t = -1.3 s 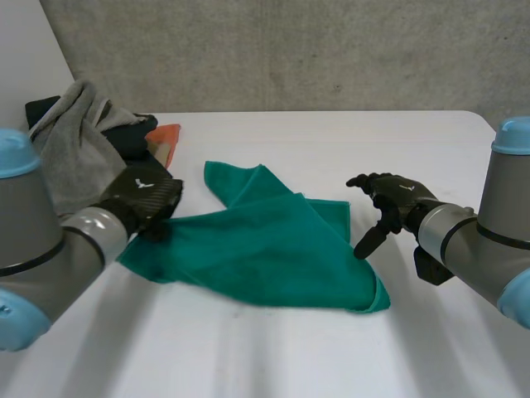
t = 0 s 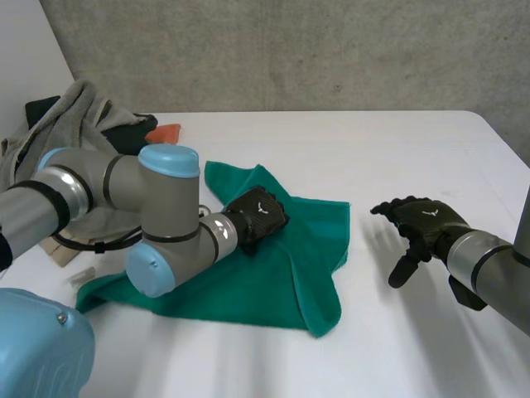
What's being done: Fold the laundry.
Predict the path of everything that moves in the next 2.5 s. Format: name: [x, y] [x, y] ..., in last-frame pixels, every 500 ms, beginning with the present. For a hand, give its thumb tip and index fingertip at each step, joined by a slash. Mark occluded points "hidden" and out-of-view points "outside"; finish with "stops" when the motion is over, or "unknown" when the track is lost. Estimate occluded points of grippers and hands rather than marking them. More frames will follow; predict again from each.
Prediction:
green towel: [243, 257] [213, 227] [188, 181] [212, 157] [258, 150] [305, 143]
left robot hand: [255, 248]/[280, 229] [192, 172]/[219, 147] [96, 89]/[118, 64] [80, 81]/[96, 60] [121, 116]/[132, 97] [161, 151]/[168, 134]
right robot hand: [393, 284]/[371, 211] [370, 274]/[342, 208] [372, 211]/[357, 174] [399, 168]/[394, 148] [422, 162]/[414, 144] [445, 157]/[434, 140]

